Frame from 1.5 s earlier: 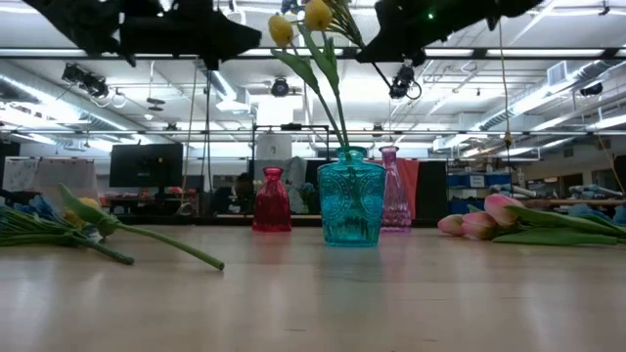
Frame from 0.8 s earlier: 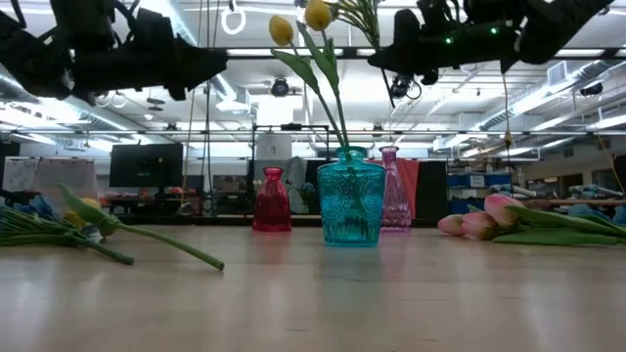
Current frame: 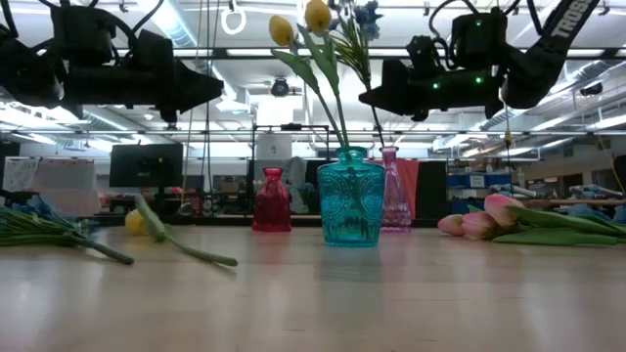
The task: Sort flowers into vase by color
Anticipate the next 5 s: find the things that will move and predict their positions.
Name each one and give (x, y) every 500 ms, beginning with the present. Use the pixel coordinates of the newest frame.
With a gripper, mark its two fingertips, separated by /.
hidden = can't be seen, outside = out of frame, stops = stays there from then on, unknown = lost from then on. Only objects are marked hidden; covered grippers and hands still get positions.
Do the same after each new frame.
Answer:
blue flower bunch: (357, 51) (362, 70) (367, 89) (374, 101) (381, 103) stops
yellow tulip: (163, 234) (158, 233) (153, 233) stops
robot's left gripper: (222, 91)/(224, 84) (222, 97)/(224, 89) (222, 97)/(224, 90) (222, 104)/(225, 97) (224, 107)/(224, 98) (225, 90)/(221, 80) stops
robot's right gripper: (360, 96)/(362, 97) (371, 107)/(373, 109) (369, 111)/(374, 113) (381, 114)/(389, 119) (415, 115)/(423, 125) (542, 168)/(567, 175) outside outside outside outside outside

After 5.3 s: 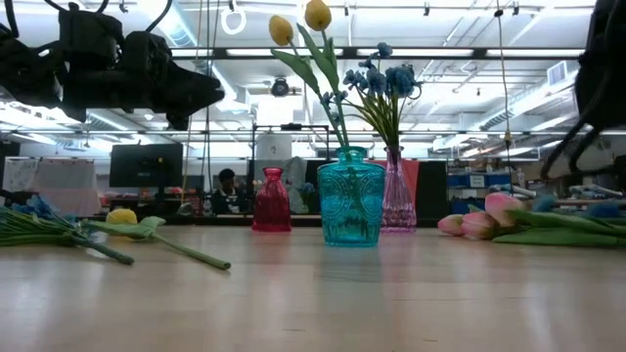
blue flower bunch: (381, 103) (381, 103) (381, 103) (381, 103) (381, 103) (381, 103) (380, 103) (376, 104) (372, 105) (366, 105) (358, 105)
blue flower bunch: (592, 210) (527, 133) (484, 67) (453, 37) (419, 22) (434, 32) (443, 47) (435, 51) (428, 55) (408, 57) (379, 57)
pink glass vase: (396, 193) (396, 193) (396, 193) (396, 193) (396, 193) (396, 193) (395, 193) (391, 193) (387, 193) (382, 193) (378, 193)
robot's right gripper: outside (622, 183)/(623, 184) (510, 137)/(511, 137) (451, 96)/(452, 97) (417, 28)/(418, 28) (426, 100)/(427, 100) (424, 112)/(424, 112) (415, 95)/(415, 95) (401, 111)/(401, 112) (391, 107)/(391, 107) (377, 120)/(377, 120)

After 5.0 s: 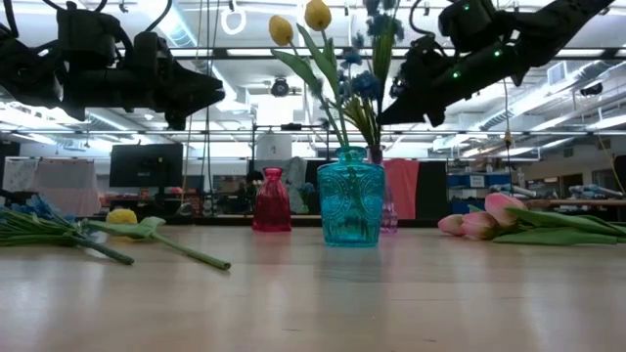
blue flower bunch: (379, 57) (371, 68) (378, 70) (383, 70) (386, 67) (385, 70) (386, 73) (382, 82) (380, 83) stops
robot's left gripper: (225, 93)/(223, 83) (225, 94)/(223, 84) (225, 94)/(223, 84) (225, 95)/(222, 84) (225, 97)/(222, 86) (225, 97)/(222, 86) (225, 96)/(222, 86) (225, 96)/(222, 86) (225, 96)/(222, 86) (224, 91)/(222, 80) (224, 78)/(216, 64)
robot's right gripper: (377, 120)/(377, 120) (367, 139)/(368, 139) (367, 140)/(369, 142) (366, 129)/(371, 133) (370, 119)/(375, 122) (372, 119)/(373, 120) (374, 123)/(375, 123) (374, 141)/(375, 142) (374, 142)/(375, 143) (393, 106)/(401, 114) (416, 104)/(423, 117)

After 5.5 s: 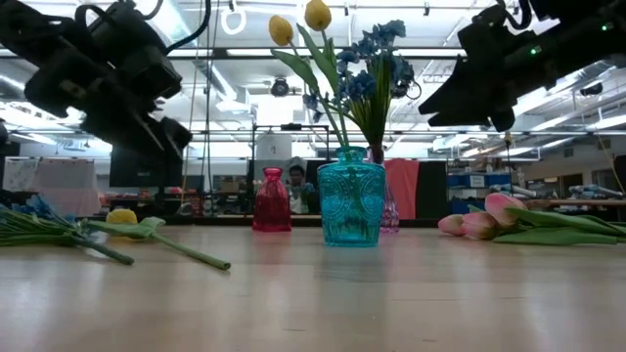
yellow tulip: (150, 233) (152, 233) (149, 235) (148, 220) (167, 174) (194, 137) (193, 140) (191, 143) (194, 140) (194, 133) (256, 136)
robot's left gripper: (179, 165)/(160, 155) (176, 226)/(150, 227) (166, 249)/(152, 251) (163, 233)/(163, 233) (193, 159)/(192, 159) (234, 108)/(234, 108) (254, 89)/(254, 89) (239, 128)/(238, 128) (252, 121)/(252, 121) (260, 118)/(256, 115) (265, 35)/(252, 17)
robot's right gripper: (419, 111)/(429, 122) (420, 113)/(430, 125) (420, 113)/(430, 125) (420, 113)/(430, 125) (419, 109)/(426, 124) (421, 83)/(418, 106) (389, 50)/(387, 70) (366, 80)/(369, 98) (355, 112)/(357, 124) (355, 140)/(356, 141) (381, 139)/(381, 139)

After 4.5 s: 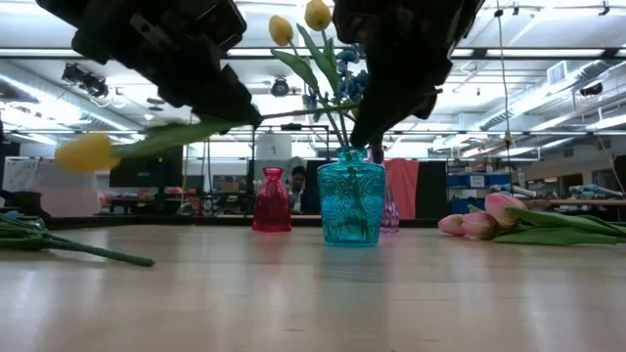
yellow tulip: (194, 133) (256, 136) hidden hidden hidden hidden hidden (276, 10) (301, 12) (321, 20) (333, 22)
robot's left gripper: (260, 118)/(256, 115) (265, 35)/(252, 17) (260, 37)/(254, 20) outside outside outside outside outside outside outside outside
robot's right gripper: (355, 140)/(356, 141) (381, 139)/(381, 139) (343, 41)/(344, 41) outside outside outside (310, 23)/(320, 35) outside/(372, 16) outside/(317, 12) outside/(299, 4) outside/(292, 1)

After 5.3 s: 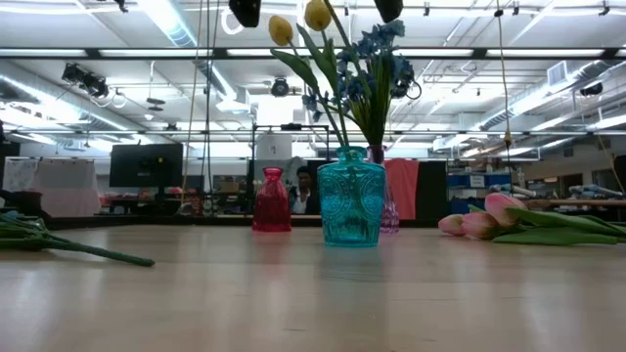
yellow tulip: (336, 22) (369, 19) (398, 18) (412, 22) (415, 25) (427, 31) (428, 32) (430, 35) (430, 35) (446, 39) (466, 43)
robot's left gripper: outside (272, 11)/outside (217, 62)/(202, 38) (208, 108)/(201, 107) (213, 106)/(210, 106) (218, 94)/(215, 89) (217, 93)/(211, 87) (220, 132)/(210, 125) (228, 131)/(218, 125) (228, 131)/(218, 123) (238, 122)/(228, 113)
robot's right gripper: outside outside outside (391, 1)/(391, 2) outside (407, 0)/(407, 1) (407, 0)/(407, 1) (408, 9)/(408, 10) (408, 4)/(408, 5) (410, 3)/(410, 4) (444, 41)/(443, 42)

